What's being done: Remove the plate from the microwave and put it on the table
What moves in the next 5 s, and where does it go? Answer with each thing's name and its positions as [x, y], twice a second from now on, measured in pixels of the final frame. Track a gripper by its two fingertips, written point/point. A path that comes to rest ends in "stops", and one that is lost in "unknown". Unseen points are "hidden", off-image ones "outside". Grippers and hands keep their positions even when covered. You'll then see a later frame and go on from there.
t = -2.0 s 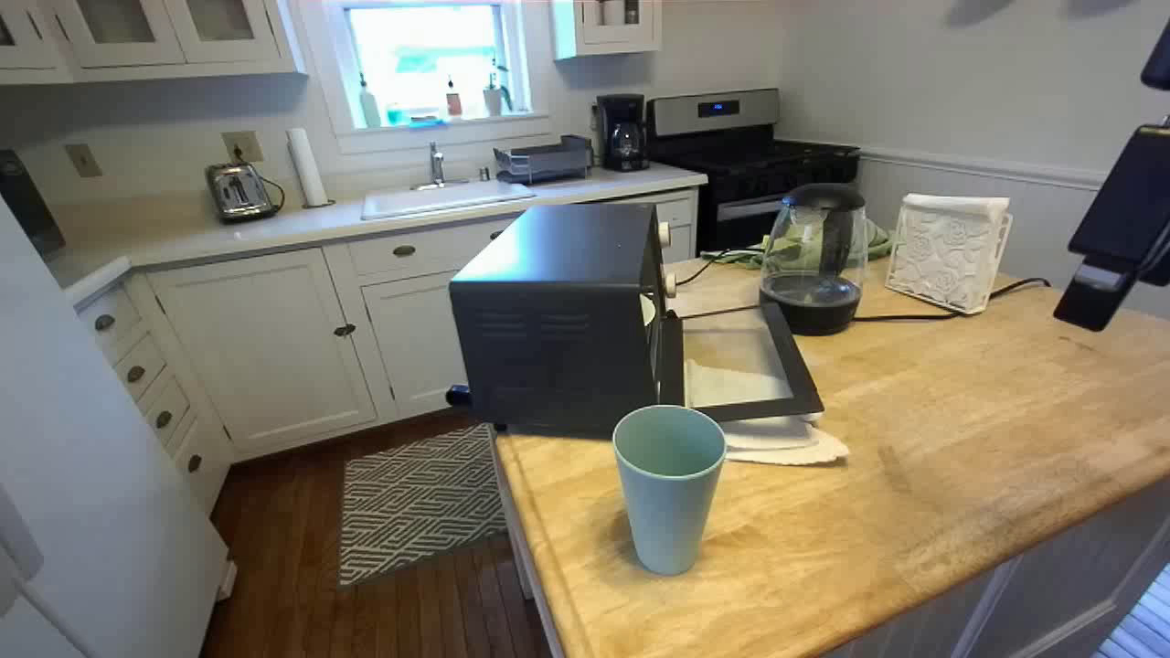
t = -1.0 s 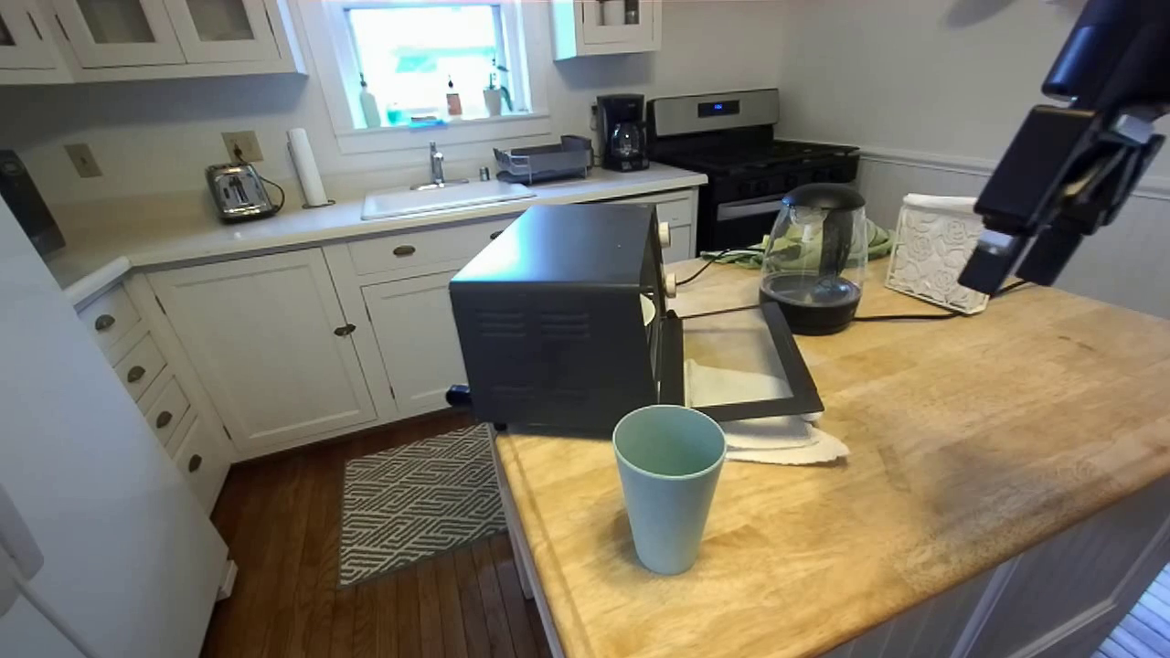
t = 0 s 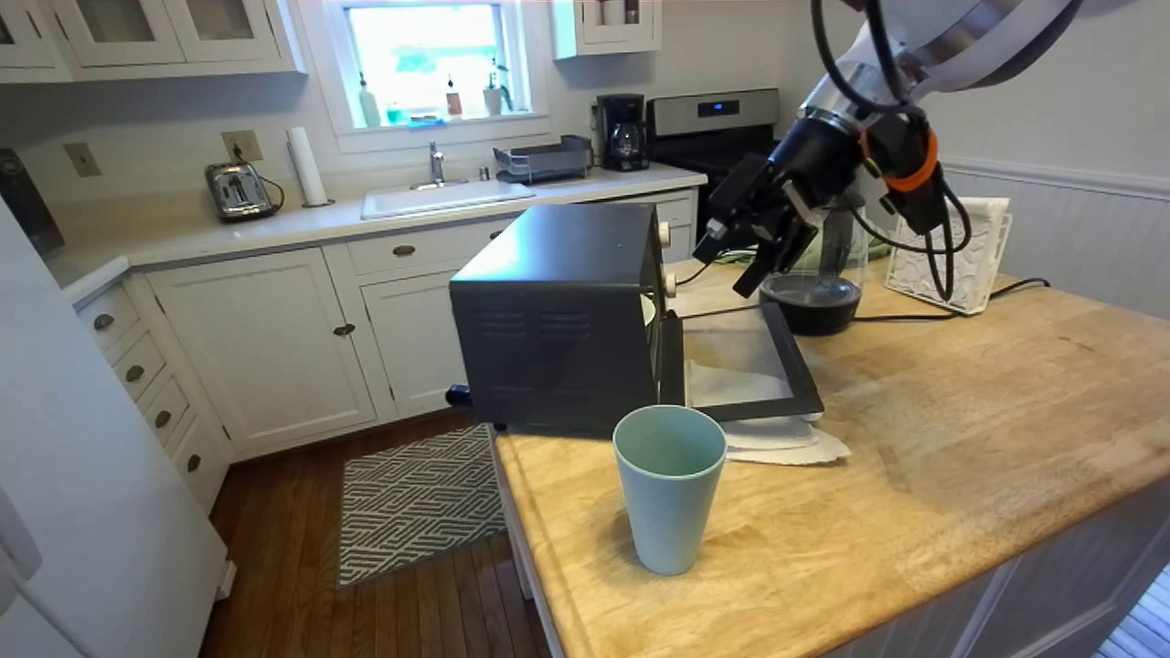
gripper: [740, 294]/[703, 263] [731, 295]/[694, 265] [741, 300]/[703, 267] [715, 309]/[677, 272] [682, 310]/[654, 280] [664, 301]/[656, 292] [662, 310]/[651, 299] [655, 315]/[644, 302] [648, 313]/[637, 300] [636, 310]/[632, 305] [628, 306]/[626, 303]

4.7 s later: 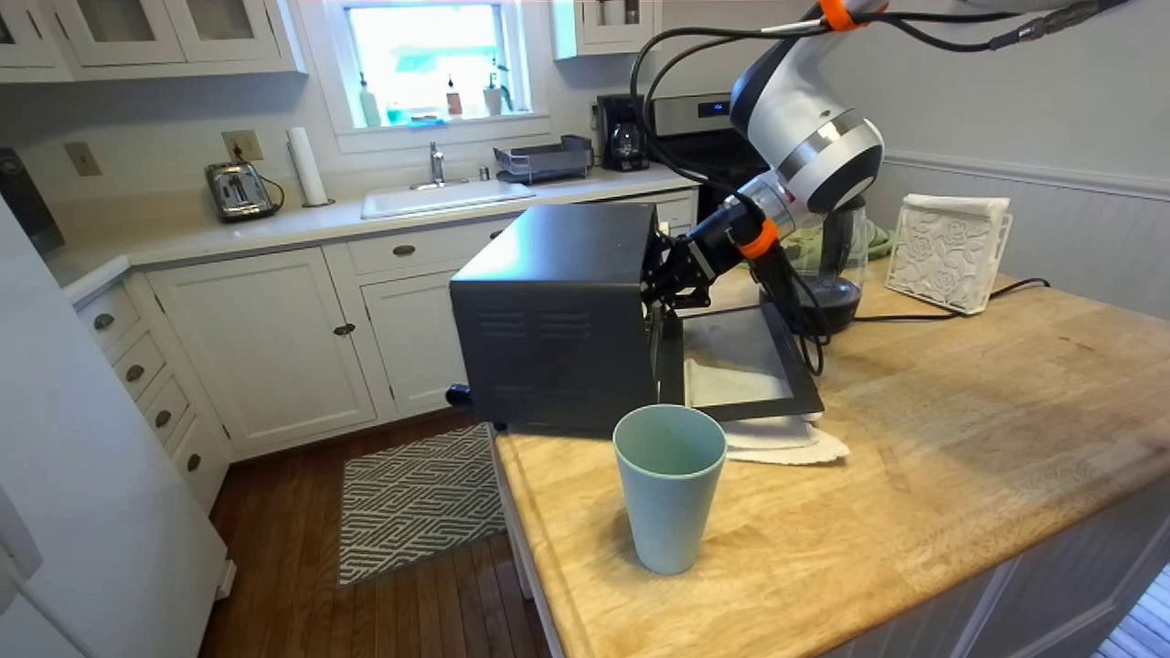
white plate: [596, 314] [607, 308] [617, 301] [629, 294] [652, 290] [676, 286] [723, 261] [817, 235] [914, 240] [949, 286] [984, 331]
gripper: [633, 312]/[629, 306] [630, 301]/[629, 299] [650, 297]/[648, 295] [670, 290]/[669, 287] [691, 294]/[690, 292] [717, 267]/[716, 264] [766, 246]/[764, 244] [869, 219]/[868, 216] [998, 233]/[997, 230] [1038, 282]/[1037, 279] [1042, 316]/[1040, 313]

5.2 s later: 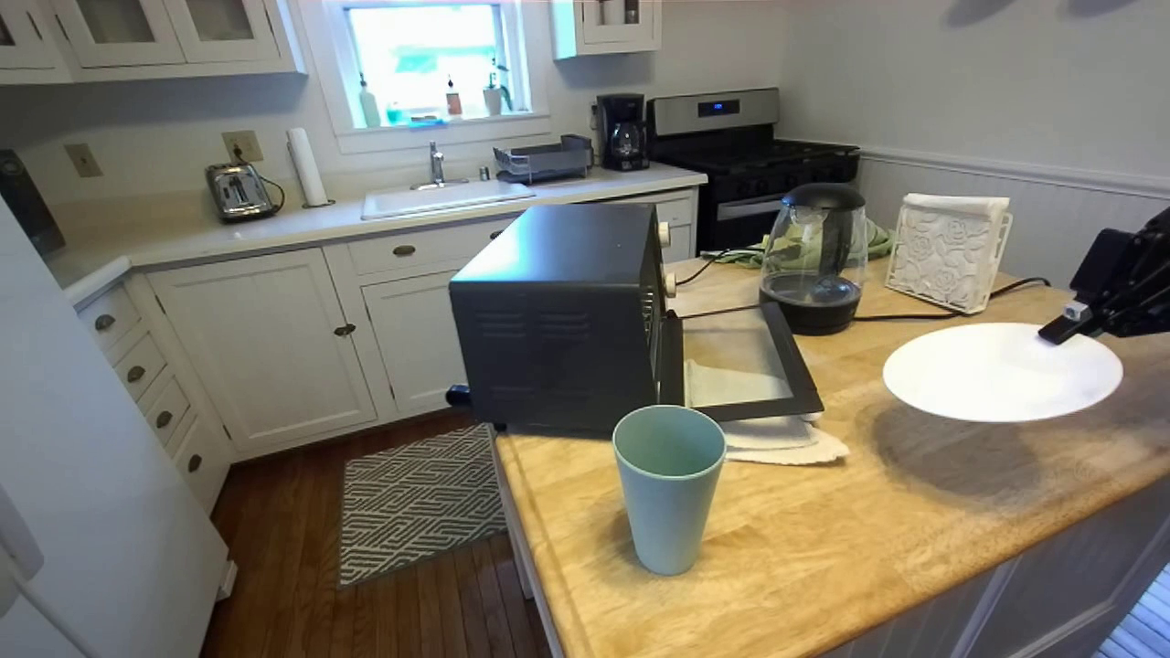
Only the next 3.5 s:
white plate: [1002, 371] [1021, 424] [987, 423] [951, 421] [931, 422] stops
gripper: [1051, 347]/[1049, 345] [1066, 398]/[1065, 396] [1033, 394]/[1033, 393] [984, 390]/[983, 388] [964, 395]/[962, 391] [967, 403]/[956, 385] [989, 381]/[966, 350] [1046, 284]/[1016, 267]

